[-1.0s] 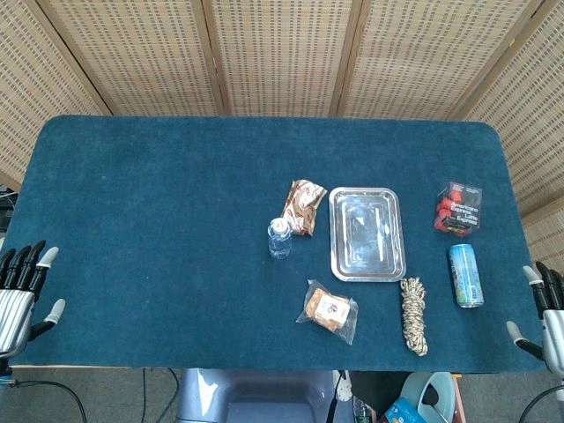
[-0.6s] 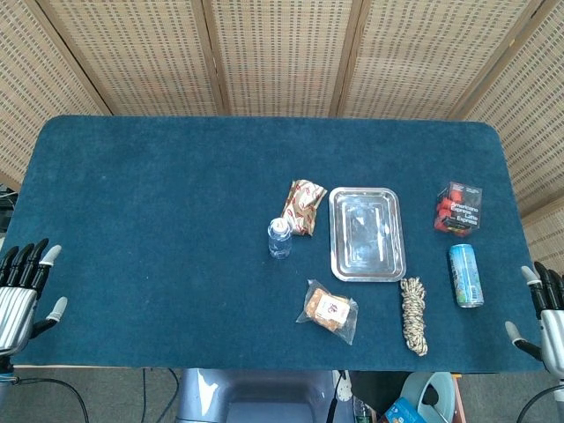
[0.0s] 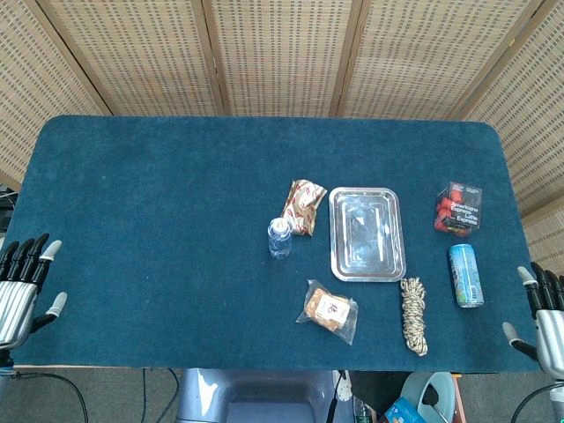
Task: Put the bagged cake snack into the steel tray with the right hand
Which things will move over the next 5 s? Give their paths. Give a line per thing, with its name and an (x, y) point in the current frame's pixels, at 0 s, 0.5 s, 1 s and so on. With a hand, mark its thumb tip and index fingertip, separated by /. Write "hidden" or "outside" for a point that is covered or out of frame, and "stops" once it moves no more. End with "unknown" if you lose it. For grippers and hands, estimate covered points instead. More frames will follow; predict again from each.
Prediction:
bagged cake snack: (328, 311) (328, 311) (328, 311) (328, 311) (328, 311) (328, 311) (328, 311) (330, 312) (335, 313) (337, 308) (339, 292)
left hand: (63, 293)/(59, 241) (63, 289)/(60, 237) (63, 292)/(59, 240) (59, 294)/(51, 241) (57, 295)/(49, 242) (53, 296)/(43, 243) (48, 295)/(38, 242) (43, 295)/(31, 243) (40, 295)/(27, 243) stops
right hand: (506, 324)/(520, 269) (479, 328)/(484, 273) (439, 343)/(426, 289) (406, 353)/(378, 304) (380, 354)/(347, 311) (355, 344)/(327, 310) (338, 333)/(314, 308) (332, 328)/(311, 307) (333, 324)/(314, 305) (334, 319)/(315, 300) (338, 303)/(319, 283)

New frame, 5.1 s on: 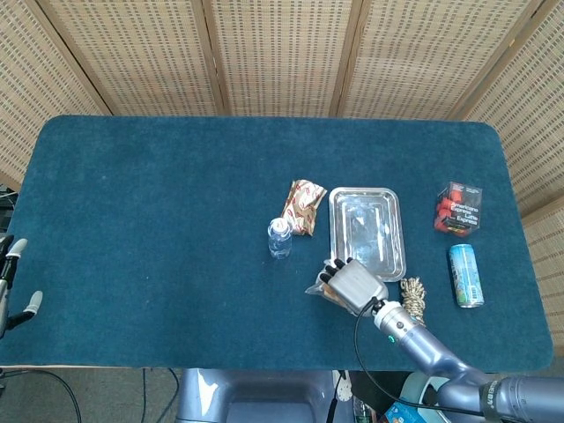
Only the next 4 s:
bagged cake snack: (340, 287) (344, 268) (348, 250) (351, 240) (356, 230) (375, 228) (373, 228) (362, 240) (362, 240)
left hand: (39, 292)/(24, 240) (41, 289)/(26, 237) (40, 287)/(23, 235) (34, 287)/(16, 235) (34, 286)/(14, 234) (34, 289)/(15, 236) (33, 289)/(15, 237) (34, 286)/(15, 233) (39, 278)/(23, 224)
right hand: (339, 299)/(321, 278) (345, 277)/(327, 256) (351, 259)/(332, 236) (355, 248)/(335, 224) (365, 241)/(341, 213) (388, 241)/(359, 209) (396, 243)/(362, 203) (407, 242)/(374, 194) (426, 233)/(402, 179)

